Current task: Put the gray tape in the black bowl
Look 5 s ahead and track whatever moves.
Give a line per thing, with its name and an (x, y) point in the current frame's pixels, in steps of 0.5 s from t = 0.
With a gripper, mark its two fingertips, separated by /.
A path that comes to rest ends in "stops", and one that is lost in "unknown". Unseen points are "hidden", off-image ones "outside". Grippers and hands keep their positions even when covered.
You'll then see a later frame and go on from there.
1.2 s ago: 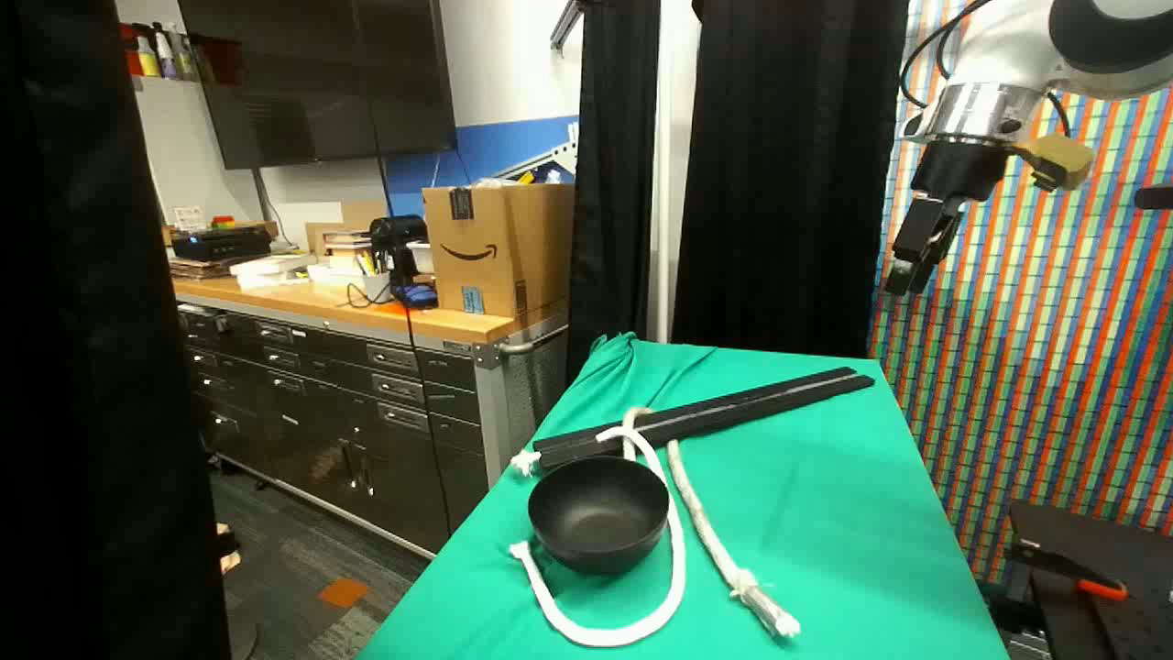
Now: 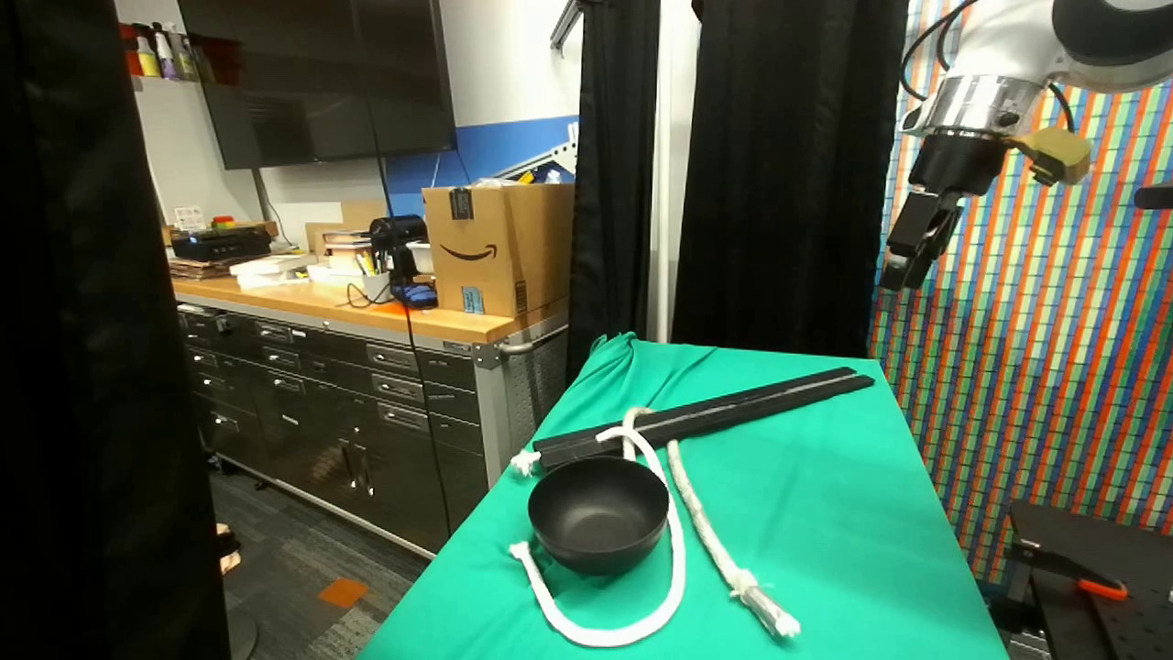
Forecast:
gripper: (909, 287)/(890, 290) (890, 285)/(854, 285) (858, 326)/(800, 332) (790, 368)/(729, 383) (729, 436)/(650, 458) (684, 536)/(561, 559) (668, 654)/outside outside outside outside outside

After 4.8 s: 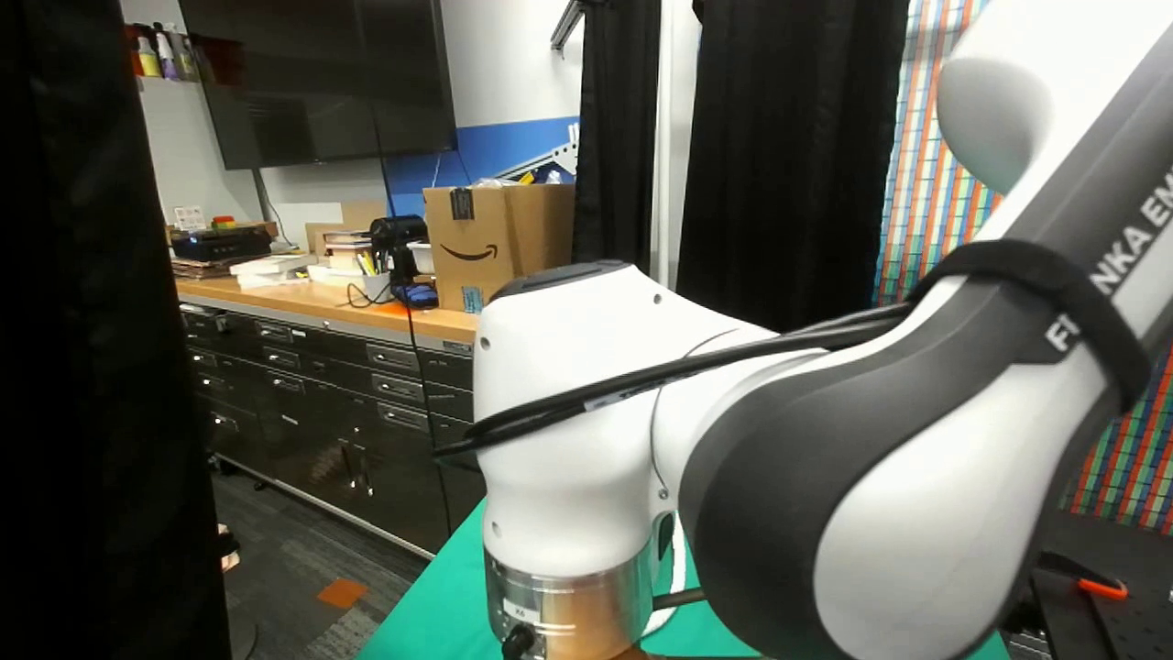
gray tape roll: hidden hidden hidden hidden hidden (473, 594) (512, 462) (551, 452) (568, 439) (574, 431) (578, 443)
gripper: outside outside outside outside outside (541, 656)/(522, 658) (572, 437)/(557, 438) (601, 440)/(588, 443) (610, 432)/(599, 434) (615, 415)/(605, 417) (621, 436)/(611, 437)

